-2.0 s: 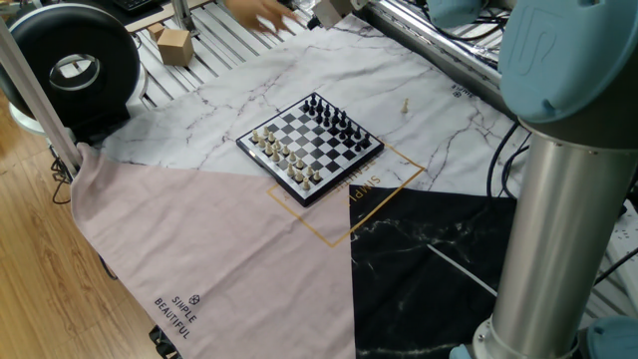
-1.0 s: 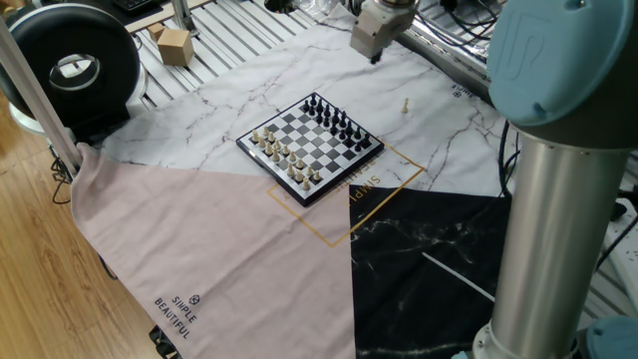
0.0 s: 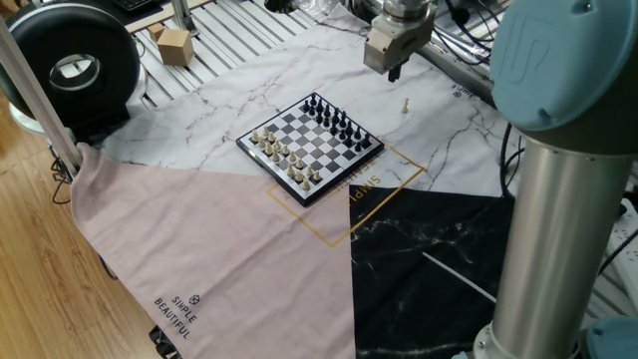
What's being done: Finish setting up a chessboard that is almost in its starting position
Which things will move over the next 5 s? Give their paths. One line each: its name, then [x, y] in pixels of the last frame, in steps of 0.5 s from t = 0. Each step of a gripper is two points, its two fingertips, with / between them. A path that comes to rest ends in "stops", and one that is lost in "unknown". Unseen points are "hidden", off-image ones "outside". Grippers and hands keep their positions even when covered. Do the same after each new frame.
gripper: [395, 76]/[397, 75] [395, 83]/[402, 78] [401, 91]/[403, 89] [398, 77]/[404, 72] [376, 52]/[382, 47] [382, 49]/[388, 44] [364, 36]/[370, 31] [372, 54]/[384, 45] [394, 67]/[400, 62] [395, 80]/[401, 75] [394, 88]/[400, 83]

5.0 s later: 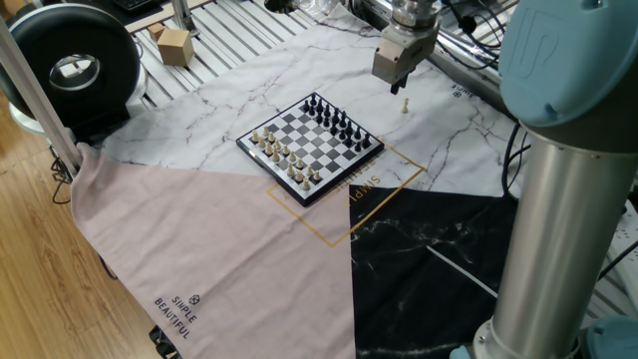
white chess piece: [405, 106] [405, 106] [405, 106] [405, 106] [405, 106] [405, 106] [405, 104] [397, 91] [383, 71] [360, 65] [347, 68]
gripper: [396, 88]/[402, 83] [397, 92]/[403, 87] [399, 97]/[405, 92] [402, 101]/[408, 96] [404, 102]/[409, 97] [406, 100]/[408, 98] [405, 99]/[407, 97] [403, 85]/[405, 83] [380, 63]/[382, 61] [354, 60]/[356, 58] [338, 64]/[341, 63]

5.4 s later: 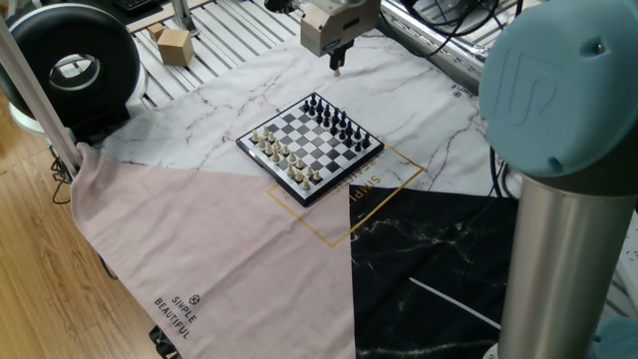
white chess piece: [337, 70] [338, 66] [326, 72] [309, 92] [285, 112] [277, 135] [276, 147] [275, 148] [274, 147] stops
gripper: [336, 63]/[339, 62] [337, 58]/[339, 56] [322, 70]/[325, 68] [305, 90]/[308, 88] [284, 104]/[287, 102] [276, 132]/[280, 130] [276, 143]/[279, 141] [276, 143]/[279, 142] [274, 141]/[277, 139] [276, 137]/[279, 135] [271, 137]/[274, 135]

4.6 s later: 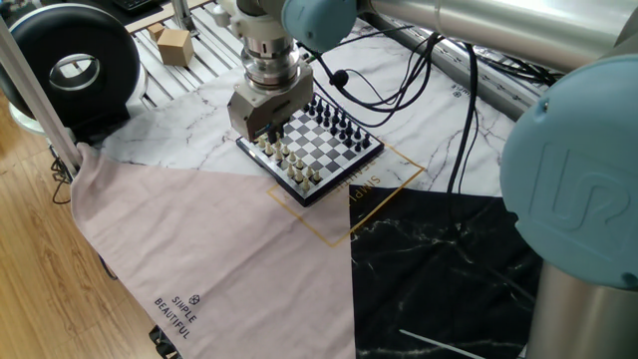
white chess piece: [277, 143] [272, 143] [271, 151] [273, 149] [281, 154] [281, 155] [280, 156] [282, 157] stops
gripper: [277, 136]/[280, 134] [271, 138]/[273, 136] [269, 145]/[273, 144] [272, 144]/[275, 143] [281, 149]/[283, 147] [279, 149]/[282, 147] [278, 150]/[281, 148] [281, 151]/[284, 149] [282, 151]/[285, 149] stops

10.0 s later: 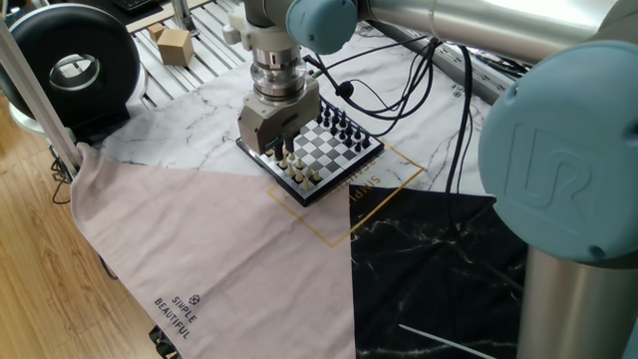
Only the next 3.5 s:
gripper: [283, 155]/[291, 149] [284, 152]/[293, 146] [281, 151]/[290, 146] [280, 143]/[283, 142] [270, 137]/[273, 136] [265, 120]/[268, 118] [262, 82]/[265, 81] [266, 67]/[269, 66]

